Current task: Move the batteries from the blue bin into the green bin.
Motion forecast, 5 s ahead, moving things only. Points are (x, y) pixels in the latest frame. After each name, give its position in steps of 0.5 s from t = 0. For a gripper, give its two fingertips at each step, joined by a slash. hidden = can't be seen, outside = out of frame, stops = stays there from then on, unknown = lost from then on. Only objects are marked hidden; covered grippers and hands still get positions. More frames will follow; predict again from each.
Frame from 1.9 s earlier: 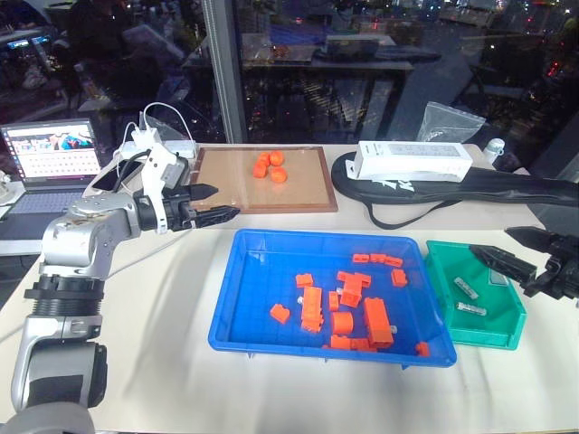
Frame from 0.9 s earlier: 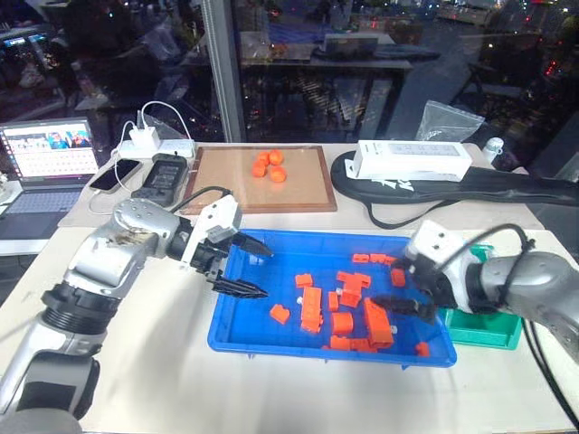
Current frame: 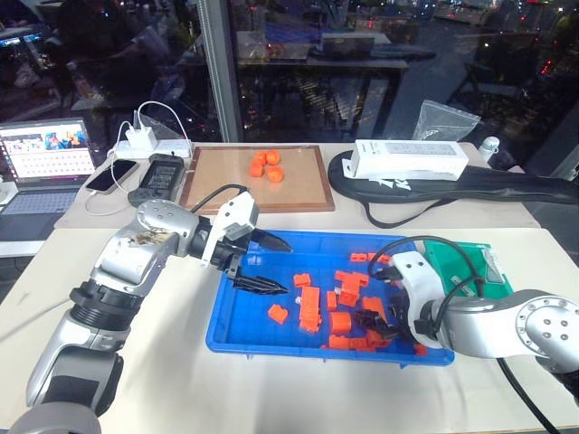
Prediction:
long orange block: (375, 322) (378, 299) (382, 277) (380, 270) stops
silver battery: hidden hidden (388, 328) (388, 328) (388, 328) (388, 328) (380, 319) (380, 319) (379, 319) (399, 278) (475, 269)
left gripper: (292, 250)/(289, 290) (294, 249)/(291, 289) (295, 248)/(293, 288) (297, 249)/(295, 289) (302, 252)/(299, 294) (305, 256)/(302, 297) (305, 255)/(303, 297) (308, 253)/(307, 294) (306, 251)/(304, 291) (309, 248)/(306, 288) (327, 203)/(331, 243)
right gripper: (373, 275)/(353, 316) (378, 265)/(359, 293) (383, 256)/(366, 270) (387, 259)/(372, 274) (396, 283)/(382, 311) (400, 307)/(388, 334) (389, 307)/(379, 320) (378, 294)/(364, 317) (377, 307)/(368, 319) (398, 272)/(392, 280) (472, 264)/(464, 271)

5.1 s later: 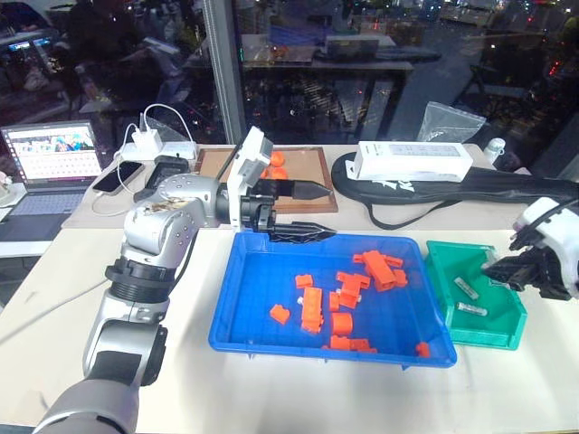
T-shaped orange block: (352, 288) (352, 288) (352, 288) (352, 288) (351, 290) (350, 291) (365, 302) (389, 316) (403, 310) (393, 313) (383, 317)
left gripper: (331, 192)/(337, 232) (321, 196)/(326, 235) (307, 201)/(313, 239) (294, 206)/(300, 243) (289, 212)/(295, 250) (289, 215)/(295, 253) (295, 216)/(301, 255) (301, 218)/(306, 257) (301, 221)/(306, 260) (309, 233)/(312, 269) (321, 247)/(321, 280)
right gripper: (489, 264)/(481, 271) (453, 262)/(442, 277) (413, 257)/(398, 281) (374, 251)/(355, 286) (359, 264)/(344, 296) (357, 272)/(342, 302) (369, 283)/(358, 317) (391, 293)/(385, 334) (403, 285)/(399, 327) (394, 282)/(390, 323) (388, 279)/(382, 318)

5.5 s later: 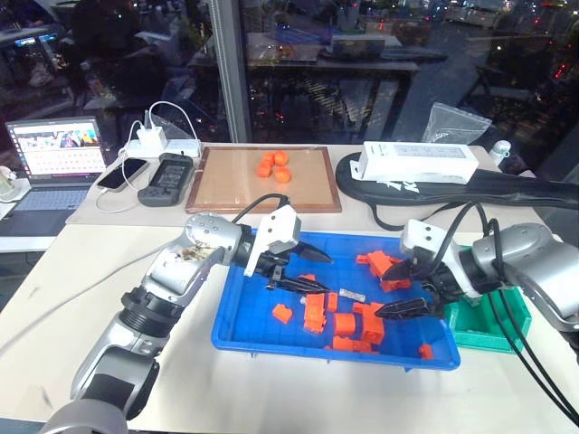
silver battery: (352, 297) (352, 297) (352, 297) (355, 288) (439, 233) (463, 302) (463, 290) hidden hidden hidden (463, 290)
rectangular orange block: (312, 305) (312, 305) (312, 305) (312, 305) (312, 305) (312, 305) (312, 305) (312, 305) (312, 305) (321, 292) (360, 280)
left gripper: (333, 261)/(331, 290) (310, 251)/(311, 283) (283, 238)/(289, 274) (277, 240)/(283, 277) (289, 227)/(293, 264) (298, 228)/(301, 265) (278, 231)/(282, 268) (260, 240)/(267, 277) (260, 246)/(266, 283) (260, 246)/(266, 283) (264, 247)/(271, 285)
right gripper: (382, 277)/(375, 313) (370, 273)/(361, 306) (356, 269)/(344, 298) (354, 281)/(347, 289) (439, 229)/(431, 237) (471, 279)/(457, 289) (401, 218)/(382, 253) (322, 276)/(318, 316) (318, 283)/(308, 319) (329, 276)/(317, 308) (366, 260)/(354, 286)

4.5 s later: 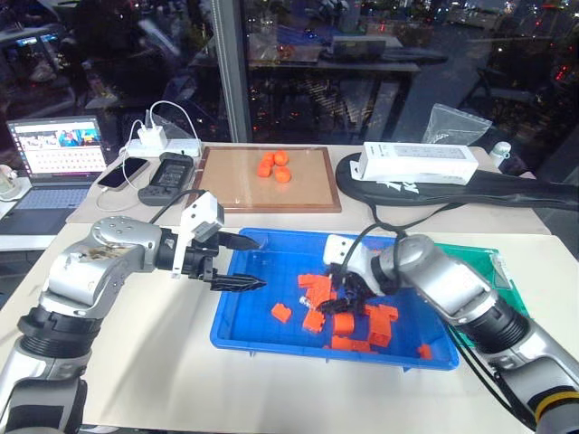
rectangular orange block: (321, 292) (360, 280) hidden hidden hidden hidden (371, 278) (371, 278) hidden (371, 278) (371, 278)
silver battery: (310, 305) (310, 305) (310, 305) (310, 305) (310, 305) (310, 305) (310, 305) (311, 304) (321, 291) (365, 257) (418, 289)
small orange block: (313, 295) (313, 295) (313, 295) (313, 295) (313, 295) (316, 291) (348, 276) hidden hidden (348, 276) (348, 276)
narrow orange block: (331, 301) (331, 301) (331, 301) (331, 301) (331, 301) (332, 303) (364, 288) hidden hidden (364, 288) (364, 288)
left gripper: (260, 246)/(266, 283) (264, 247)/(271, 285) (264, 247)/(270, 285) (263, 248)/(270, 285) (263, 248)/(270, 285) (263, 248)/(269, 285) (263, 247)/(270, 284) (263, 247)/(271, 284) (265, 245)/(271, 282) (275, 240)/(280, 277) (299, 224)/(305, 261)
right gripper: (329, 276)/(317, 308) (366, 260)/(354, 286) (352, 265)/(340, 289) (331, 274)/(320, 295) (319, 280)/(309, 299) (324, 285)/(316, 297) (353, 268)/(342, 280) (312, 278)/(301, 302) (320, 284)/(314, 293) (368, 250)/(359, 258) (428, 268)/(411, 281)

